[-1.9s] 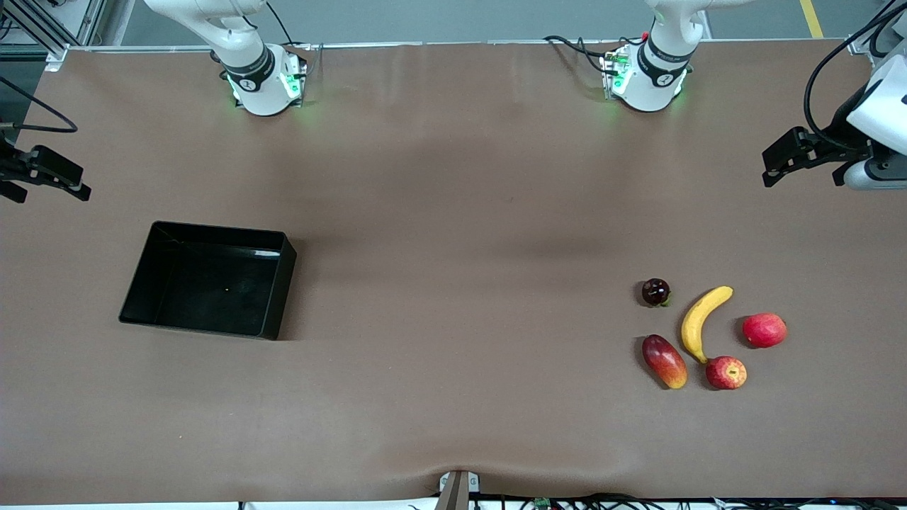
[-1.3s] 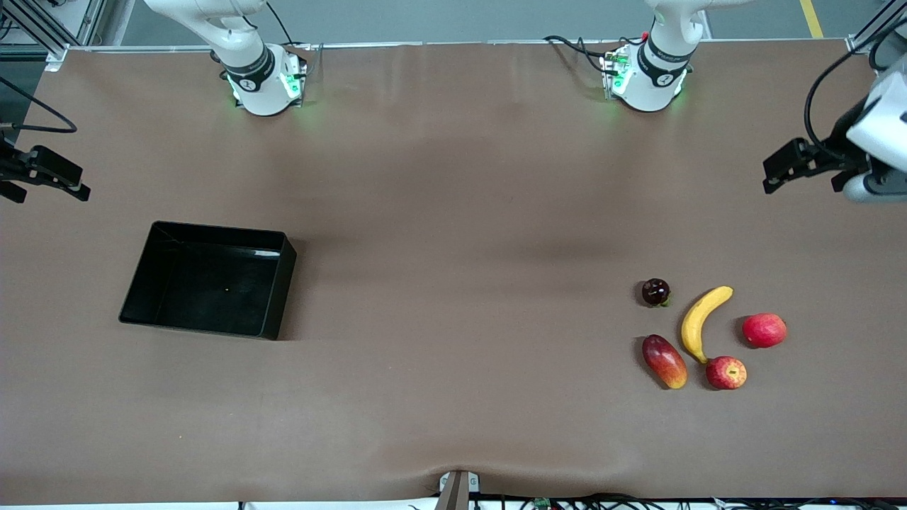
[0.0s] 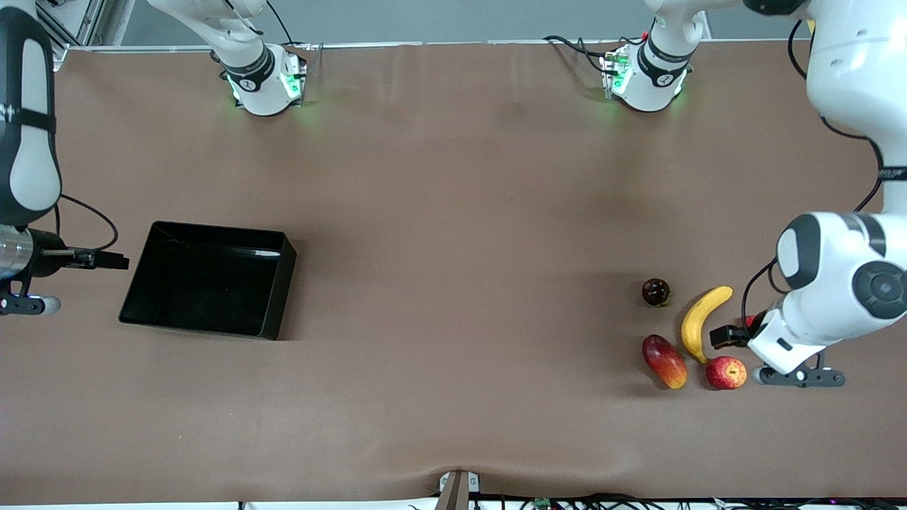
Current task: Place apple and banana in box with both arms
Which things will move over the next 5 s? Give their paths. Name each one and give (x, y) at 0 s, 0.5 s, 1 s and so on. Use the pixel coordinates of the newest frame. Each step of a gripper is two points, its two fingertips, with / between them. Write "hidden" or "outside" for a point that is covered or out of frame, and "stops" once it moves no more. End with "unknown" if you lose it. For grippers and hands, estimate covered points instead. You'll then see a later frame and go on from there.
black box: (208, 281) (208, 281) (208, 281) (209, 280) (213, 278) (252, 265) (324, 248) (423, 251) (475, 261) (488, 263) (489, 262)
red-yellow apple: (726, 373) (726, 373) (726, 373) (727, 373) (738, 377) (737, 355) (736, 331) (740, 326) (740, 323) (733, 321) (715, 317)
robot's left gripper: (718, 345)/(765, 346) (712, 367)/(757, 369) (713, 373)/(755, 375) (714, 373)/(747, 375) (728, 382)/(759, 384) (731, 357)/(766, 359) (720, 333)/(756, 332) (726, 326)/(764, 325) (723, 325)/(761, 324) (718, 323)/(755, 323) (699, 318)/(736, 318)
robot's right gripper: (77, 259)/(123, 262) (88, 282)/(130, 286) (108, 281)/(146, 285) (137, 278)/(149, 279) (147, 273)/(149, 273) (163, 275)/(165, 275) (252, 262)/(254, 262) (352, 254)/(354, 254) (404, 258)/(405, 258) (416, 260)/(425, 261) (394, 257)/(430, 262)

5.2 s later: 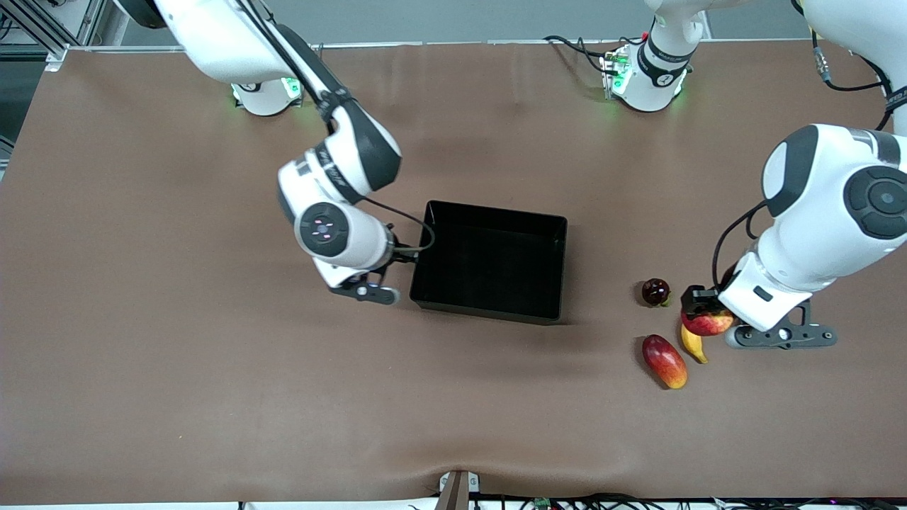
red-yellow apple: (707, 315) (640, 293) (570, 261) (541, 253) (532, 256) (527, 256) (521, 255) stops
robot's left gripper: (690, 316)/(727, 315) (627, 297)/(662, 295) (534, 255)/(566, 253) (515, 250)/(543, 251) (512, 254)/(539, 256) (506, 255)/(533, 257) (506, 257)/(532, 258) (500, 255)/(530, 255) (503, 265)/(543, 266) (594, 293)/(641, 297) (688, 303)/(733, 318)
robot's right gripper: (376, 249)/(416, 257) (317, 248)/(358, 268) (261, 255)/(305, 273) (108, 276)/(163, 270) (59, 242)/(117, 231) (75, 219)/(130, 207) (64, 215)/(118, 210) (41, 209)/(99, 209) (46, 204)/(105, 204) (60, 204)/(119, 203) (47, 200)/(108, 200)

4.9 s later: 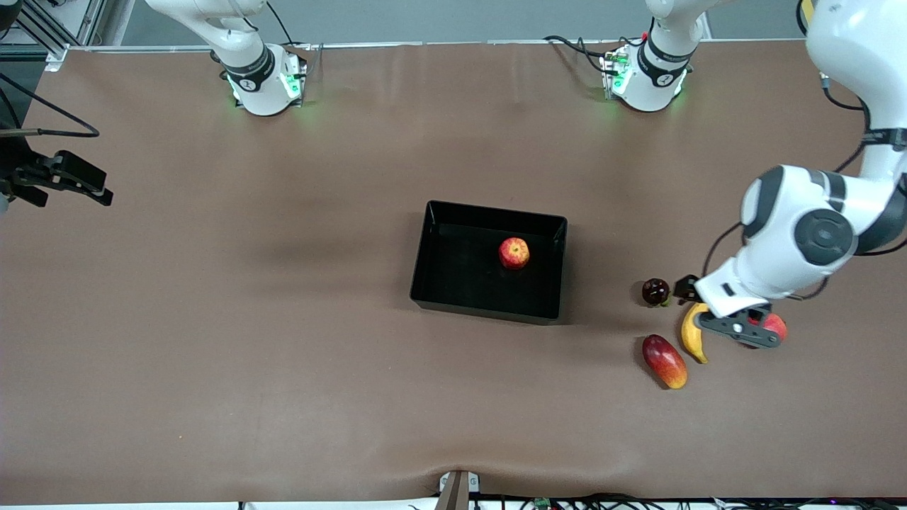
yellow banana: (701, 322) (701, 322) (701, 321) (699, 320) (696, 319) (673, 312) (595, 288) (530, 267) (476, 251) (465, 256) (462, 263)
robot's left gripper: (682, 302)/(728, 316) (698, 314)/(732, 337) (688, 312)/(713, 330) (686, 311)/(703, 324) (691, 316)/(704, 325) (670, 303)/(685, 311) (586, 284)/(602, 289) (499, 255)/(514, 259) (459, 249)/(473, 252) (450, 256)/(464, 259) (447, 264)/(460, 267)

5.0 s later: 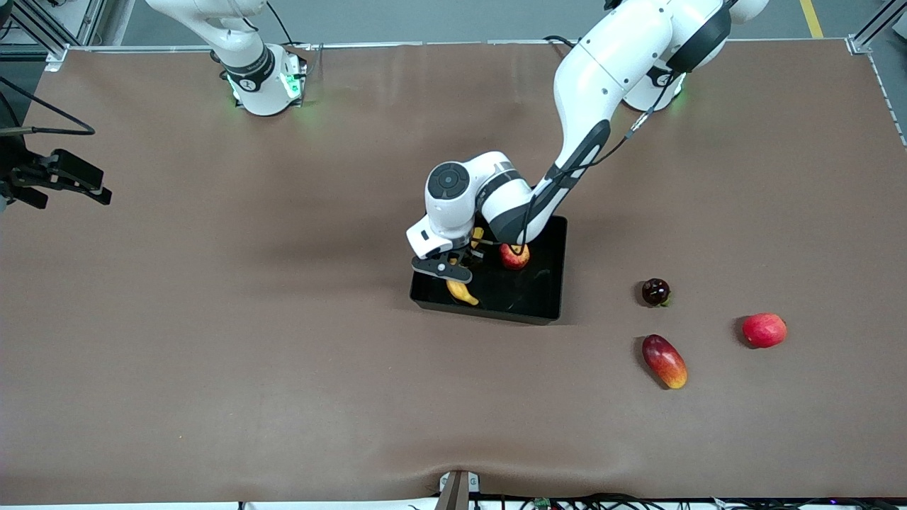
robot's left gripper: (447, 264)/(461, 267) (451, 269)/(467, 273) (449, 272)/(487, 279) (503, 270)/(551, 269) (586, 290)/(636, 280) (660, 274)/(718, 266) (699, 230)/(759, 227) (739, 168)/(800, 167) (734, 159)/(795, 162) (752, 157)/(816, 158) (756, 157)/(820, 157)

